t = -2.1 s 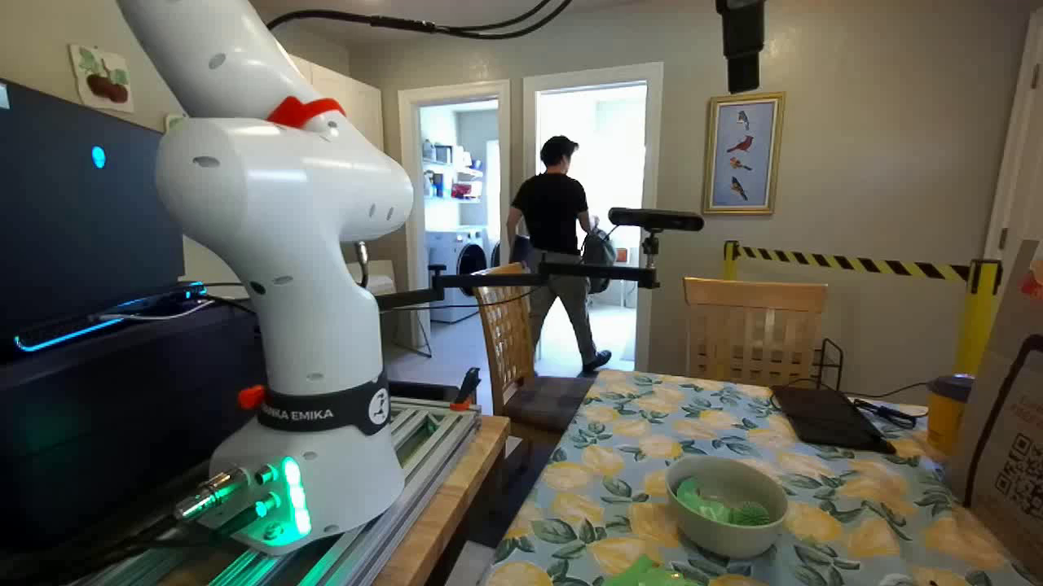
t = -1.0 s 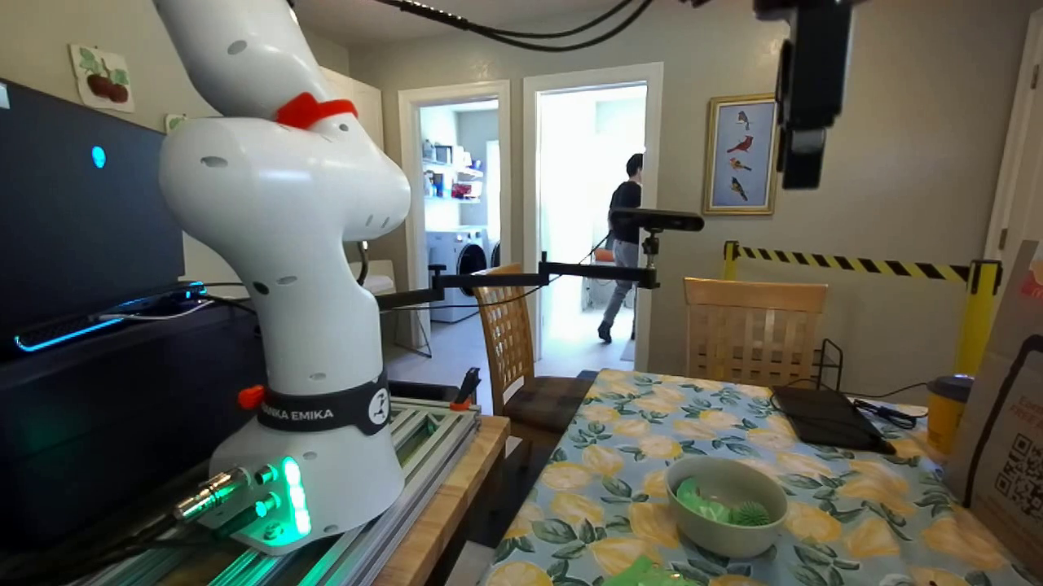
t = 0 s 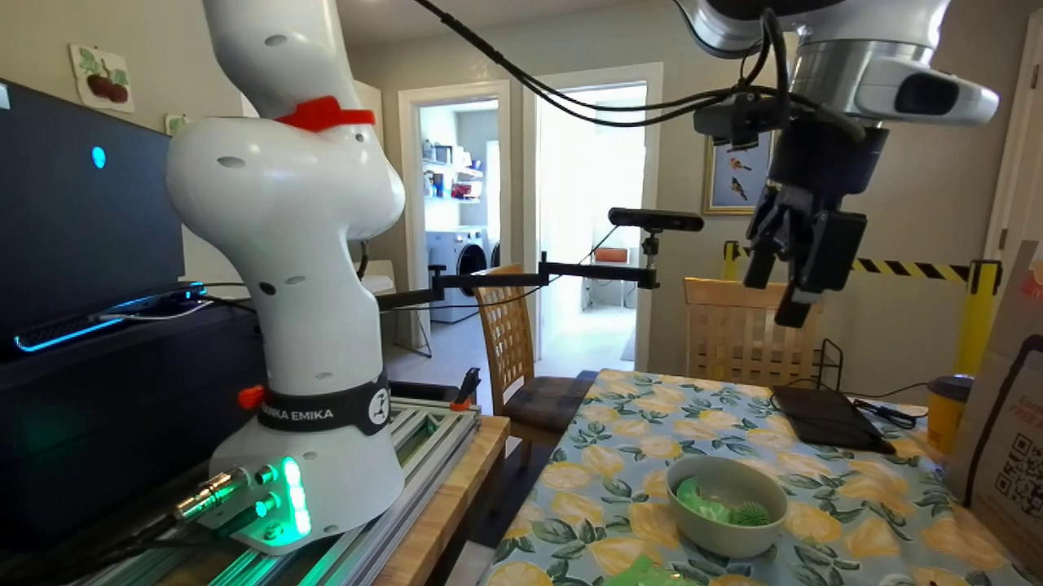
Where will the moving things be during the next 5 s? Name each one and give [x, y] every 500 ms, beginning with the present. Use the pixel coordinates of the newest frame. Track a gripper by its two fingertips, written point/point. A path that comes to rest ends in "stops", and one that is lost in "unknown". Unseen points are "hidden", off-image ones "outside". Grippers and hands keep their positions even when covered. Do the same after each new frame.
gripper: [790, 326]/[757, 290] [751, 398]/[729, 353] [756, 456]/[729, 407] [757, 481]/[726, 432] [752, 497]/[717, 450] [773, 512]/[734, 465] [773, 512]/[734, 465] [800, 535]/[745, 487] [817, 550]/[751, 502] [809, 552]/[768, 521] [789, 543]/[781, 537]

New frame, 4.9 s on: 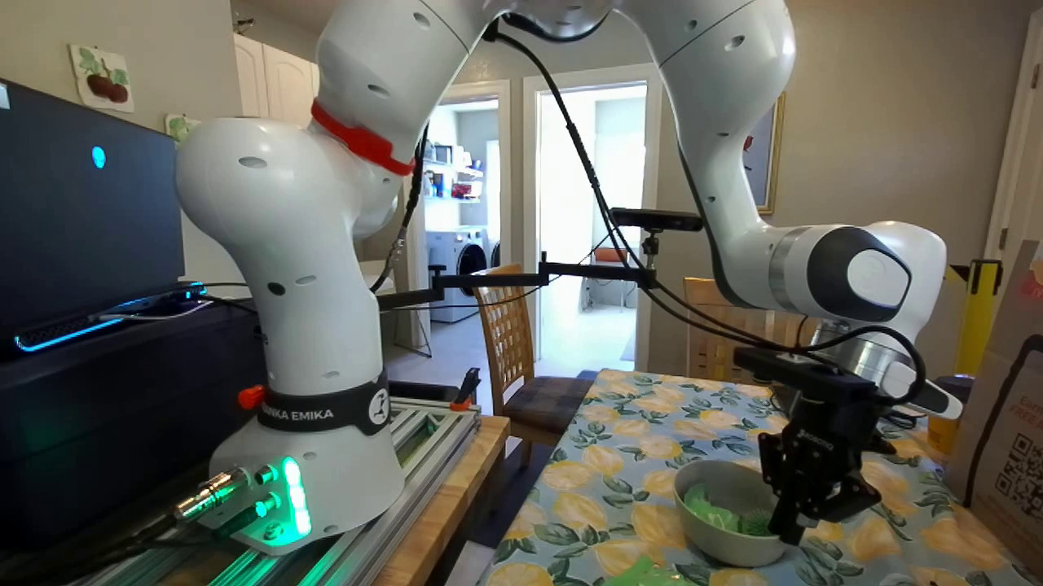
grey bowl: [737, 513] [744, 511] [755, 511] [761, 517] stops
green plastic wrapper: [712, 513] [719, 509] [728, 508] [733, 514] stops
green spiky ball: [758, 527] [765, 527] [776, 527] [782, 535] stops
gripper: [792, 545]/[780, 535] [791, 540]/[784, 535] [801, 534]/[795, 528] [810, 546]/[804, 540] [815, 543]/[791, 515] [801, 498]/[756, 450] [790, 508]/[743, 461] [798, 537]/[750, 487] [806, 535]/[762, 486] [794, 522]/[755, 475] [788, 530]/[750, 482]

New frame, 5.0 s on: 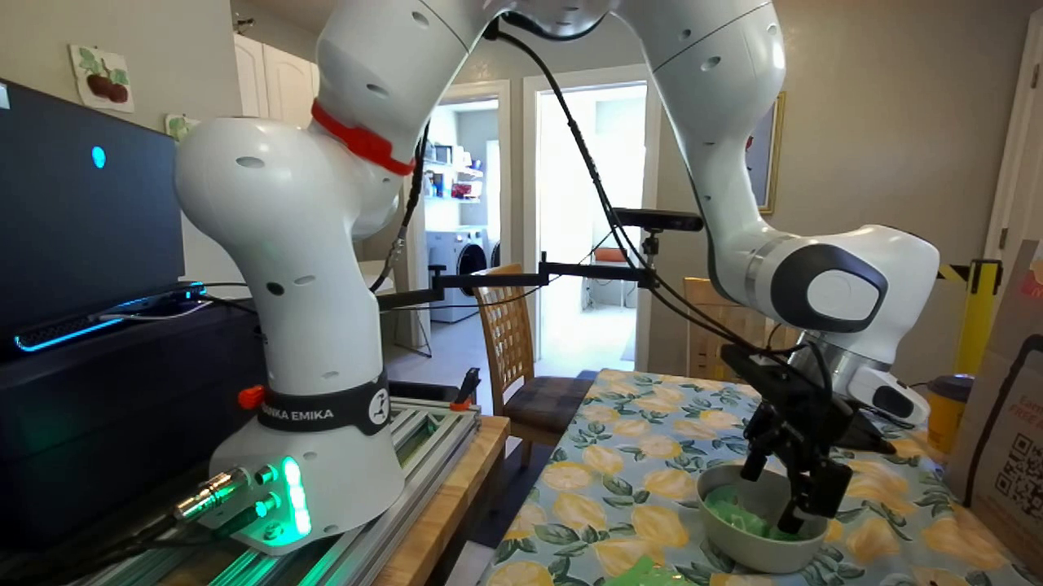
green plastic wrapper: [735, 516] [735, 516] [736, 517] [738, 518] [742, 495] [751, 469] [770, 473] [790, 478] [840, 539] hidden hidden
gripper: [788, 530]/[750, 482] [778, 541]/[742, 492] [772, 546]/[743, 505] [758, 536]/[749, 523] [755, 501]/[755, 500] [765, 465]/[765, 465] [785, 466]/[785, 466] [813, 490]/[813, 489] [855, 539]/[855, 538] outside outside

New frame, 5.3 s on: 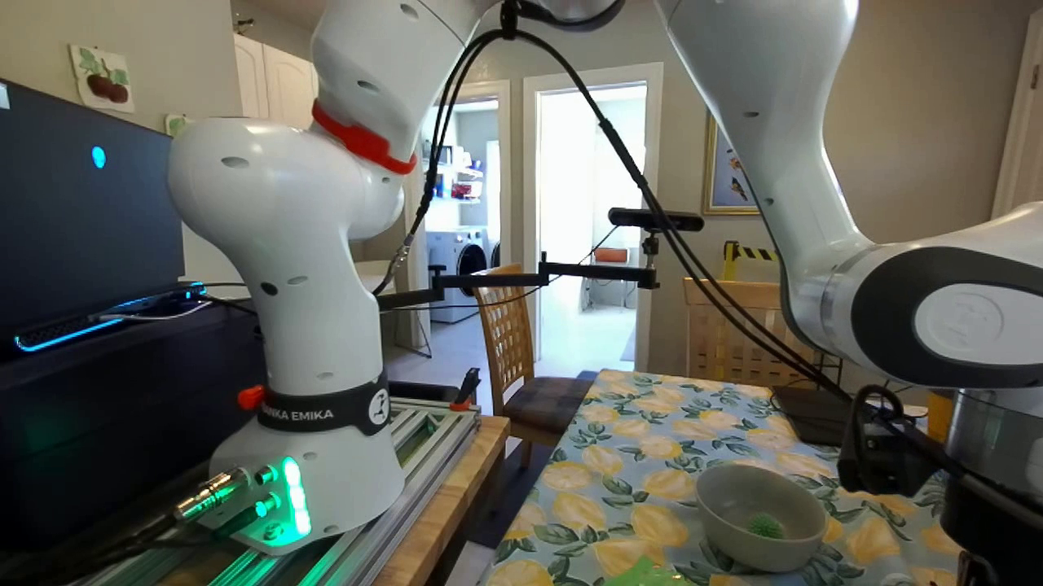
gripper: outside outside [874, 584]/[858, 527] [821, 537]/[803, 487] [813, 522]/[791, 474] [797, 525]/[773, 478] [794, 529]/[767, 482] [795, 536]/[767, 493] [795, 544]/[767, 505] [791, 545]/[766, 512] [789, 547]/[761, 511]

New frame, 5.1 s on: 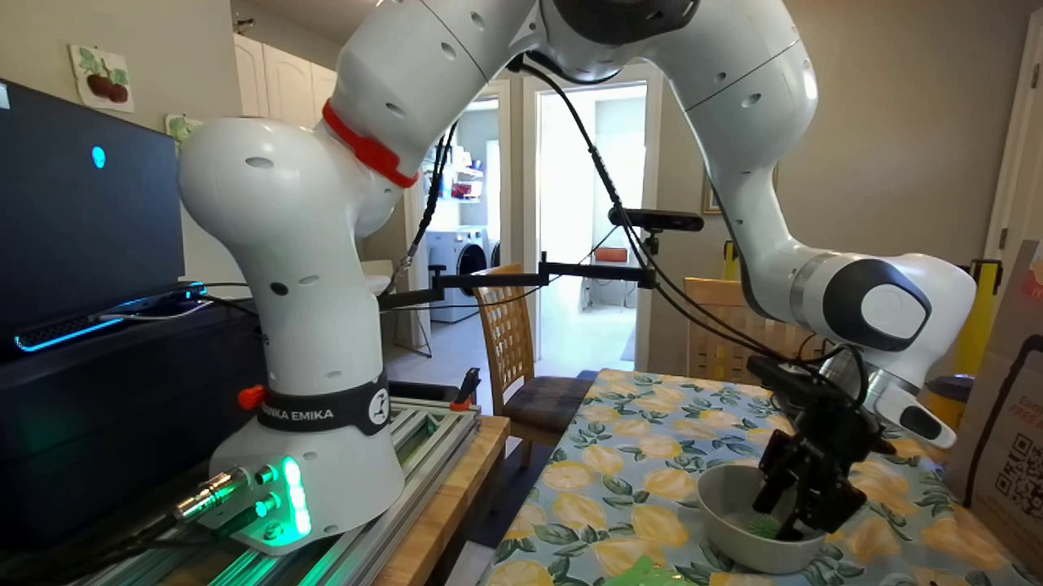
green spiky ball: [766, 531] [769, 525] [772, 520] [780, 509] [813, 493] [840, 533] [846, 568] hidden hidden hidden hidden
gripper: [788, 546]/[762, 514] [777, 536]/[773, 532] [779, 534]/[779, 533] [801, 505]/[801, 504] [837, 482]/[836, 482] [870, 528]/[869, 528] [870, 579]/[870, 578] outside outside outside outside

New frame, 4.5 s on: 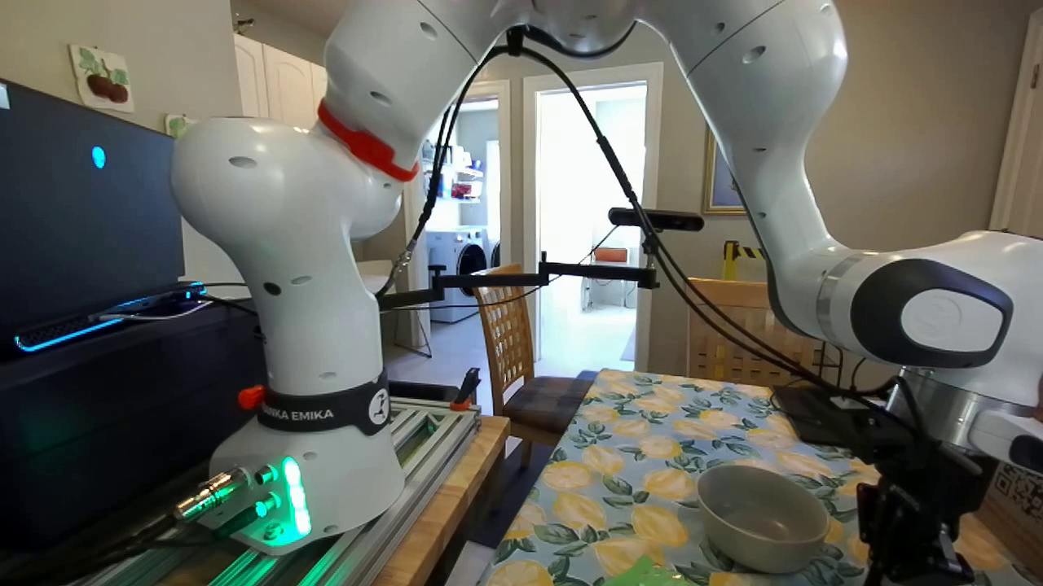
gripper: outside outside outside/[898, 564] [853, 562]/[821, 501] outside/[812, 542] outside/[809, 545] outside/[790, 578] outside outside outside outside

